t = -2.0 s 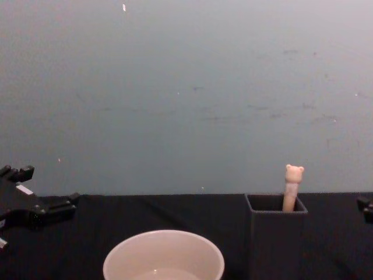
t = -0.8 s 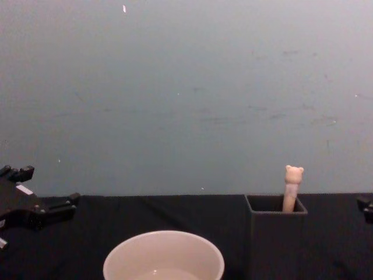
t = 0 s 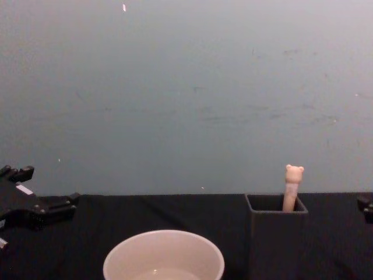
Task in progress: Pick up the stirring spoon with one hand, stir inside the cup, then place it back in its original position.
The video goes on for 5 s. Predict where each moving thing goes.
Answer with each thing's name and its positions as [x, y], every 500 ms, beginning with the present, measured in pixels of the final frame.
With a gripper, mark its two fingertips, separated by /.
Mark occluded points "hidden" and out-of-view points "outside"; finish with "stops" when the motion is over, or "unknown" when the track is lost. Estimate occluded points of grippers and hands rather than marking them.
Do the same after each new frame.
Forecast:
metal spoon with pink bear handle: [286, 226] [286, 226] [286, 226] [286, 226] [286, 226] [286, 226] [286, 226] [286, 226] [286, 226] [286, 226] [286, 216]
robot's right gripper: [364, 203]/outside [363, 199]/outside [351, 190]/outside [319, 191]/[342, 174] [291, 196]/[312, 177] [279, 193]/[300, 176] [272, 190]/[294, 174] [272, 190]/[294, 174] [277, 186]/[289, 177] [283, 183]/[287, 180] [283, 179]/[287, 175]

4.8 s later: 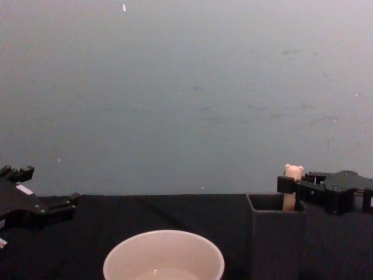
metal spoon with pink bear handle: [286, 226] [286, 202] [282, 177] [265, 148] [247, 120] [215, 146] [180, 187] [164, 216] [159, 233] [180, 236] [181, 248]
robot's right gripper: [283, 183]/[287, 180] [283, 165]/[288, 161] [289, 122]/[295, 118] [300, 67]/[305, 64] [259, 57]/[265, 52] [193, 97]/[199, 91] [166, 143]/[173, 136] [154, 173]/[161, 165] [148, 191]/[155, 183] [170, 194]/[177, 186] [178, 202]/[184, 193]

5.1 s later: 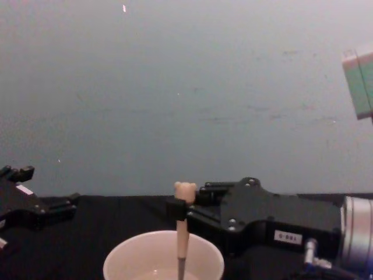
metal spoon with pink bear handle: [182, 251] [159, 241] [164, 232] [185, 238] [165, 248] [148, 234] [166, 228] [185, 232] [171, 239] [166, 236] [179, 230]
robot's right gripper: [173, 205]/[180, 196] [140, 197]/[148, 189] [153, 187]/[160, 180] [178, 193]/[185, 185] [159, 202]/[166, 194] [134, 190]/[142, 182] [154, 182]/[162, 175] [181, 184]/[188, 177] [166, 197]/[173, 189] [135, 192]/[143, 184] [152, 174]/[160, 167]

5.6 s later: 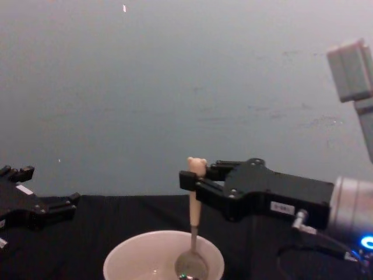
metal spoon with pink bear handle: [194, 222] [186, 239] [165, 244] [159, 230] [179, 224] [192, 230] [197, 213] [213, 150] [239, 141] [266, 146] [286, 159]
robot's right gripper: [185, 178]/[192, 171] [182, 194]/[190, 187] [145, 199]/[153, 191] [145, 184]/[153, 177] [171, 179]/[179, 172] [187, 186]/[194, 179] [190, 170]/[197, 163] [213, 93]/[220, 87] [253, 63]/[260, 57] [287, 76]/[294, 70] [284, 116]/[290, 110]

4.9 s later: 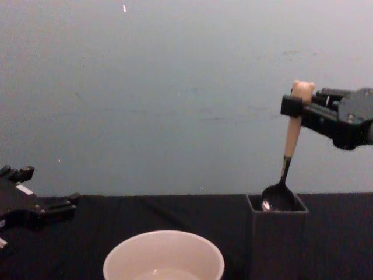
metal spoon with pink bear handle: [288, 151] [281, 190] [279, 211] [278, 222] [272, 224] [268, 225] stops
robot's right gripper: [286, 107]/[293, 101] [275, 147]/[282, 142] [272, 172]/[279, 167] [274, 178]/[280, 173] [268, 179]/[281, 169] [261, 185]/[288, 164] [264, 156]/[295, 135] [320, 120]/[361, 110] [320, 193]/[360, 180] [320, 188]/[361, 175] [321, 186]/[362, 174]

